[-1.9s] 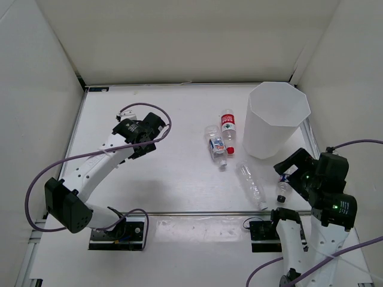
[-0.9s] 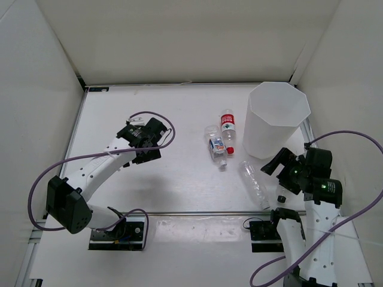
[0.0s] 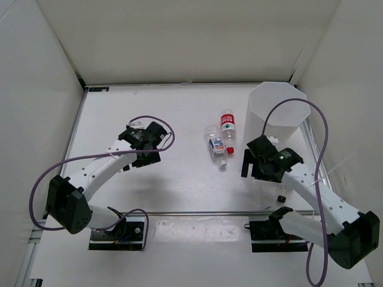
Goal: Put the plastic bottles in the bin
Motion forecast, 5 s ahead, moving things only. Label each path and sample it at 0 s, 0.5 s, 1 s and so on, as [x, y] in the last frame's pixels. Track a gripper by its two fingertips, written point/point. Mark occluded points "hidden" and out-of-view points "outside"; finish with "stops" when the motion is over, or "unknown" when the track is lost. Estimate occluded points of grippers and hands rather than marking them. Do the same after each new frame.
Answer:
clear unlabelled plastic bottle: [259, 185] [259, 184] [252, 182] [249, 181] [247, 155] [245, 120] [267, 99] hidden hidden hidden hidden
robot's left gripper: [128, 167]/[149, 161] [127, 168]/[148, 163] [125, 169]/[146, 164] [124, 170]/[145, 165] [124, 171]/[145, 165] [122, 171]/[143, 165] [122, 170]/[143, 164] [122, 170]/[142, 164] [122, 170]/[142, 165] [121, 172]/[142, 166] [120, 173]/[140, 167]
robot's right gripper: [246, 175]/[269, 179] [250, 176]/[272, 176] [243, 178]/[264, 175] [244, 179]/[264, 179] [243, 184]/[253, 184] [225, 133]/[237, 134] [281, 81]/[295, 85] [287, 87]/[313, 96] [290, 147]/[307, 167] [285, 170]/[298, 190] [283, 177]/[298, 195]

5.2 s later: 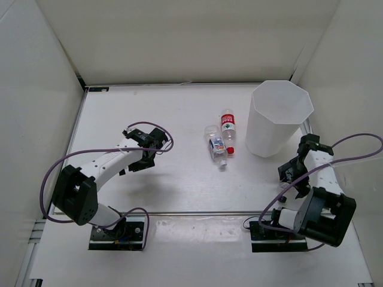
small bottle with dark blue label and black cap: [287, 182] [288, 184] [292, 166] [307, 120] [284, 104] hidden hidden hidden hidden hidden hidden
bottle with blue-orange label and white cap: [216, 146] [216, 146] [216, 146] [216, 146] [216, 146] [216, 146] [216, 146] [215, 146] [207, 142] [229, 92] [259, 78]
robot's left gripper: [120, 172]/[140, 167] [120, 174]/[140, 168] [120, 174]/[140, 168] [127, 164]/[148, 159] [146, 143]/[167, 138] [181, 125]/[201, 120] [203, 131]/[221, 127] [207, 144]/[224, 139] [200, 143]/[213, 138] [226, 59]/[235, 52] [253, 70]/[263, 65]
robot's right gripper: [282, 180]/[297, 198] [278, 182]/[286, 194] [269, 176]/[275, 190] [292, 123]/[299, 137] [274, 88]/[284, 100] [275, 91]/[292, 107] [267, 100]/[285, 115] [271, 106]/[290, 119] [272, 108]/[292, 121] [297, 100]/[317, 118] [310, 98]/[331, 118]

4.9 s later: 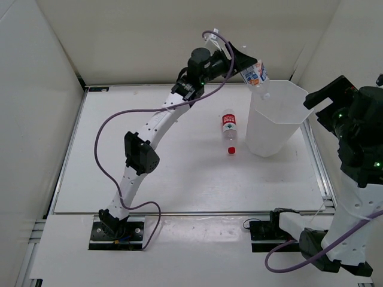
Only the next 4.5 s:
bottle with blue-orange label and white cap: [254, 73] [274, 98] [274, 112] [275, 115] [275, 115] [275, 115] [275, 115] [275, 115] hidden hidden
bottle with red label and red cap: [230, 131] [227, 131] [230, 131] [229, 131] [228, 131] [232, 132] [210, 102] [266, 54] [274, 102] [277, 114]
robot's left gripper: [247, 65]/[256, 59] [262, 84]/[277, 81] [209, 73]/[224, 68] [215, 122]/[229, 119] [217, 129]/[231, 126] [226, 131]/[236, 129] [204, 105]/[213, 103] [257, 53]/[268, 57] [256, 82]/[273, 86] [176, 81]/[200, 83]
robot's right gripper: [310, 96]/[330, 116] [314, 109]/[333, 130] [303, 114]/[321, 134] [300, 112]/[320, 130] [298, 110]/[320, 126] [299, 111]/[321, 126] [290, 115]/[310, 130] [299, 94]/[320, 111] [303, 99]/[324, 116] [274, 103]/[293, 118]

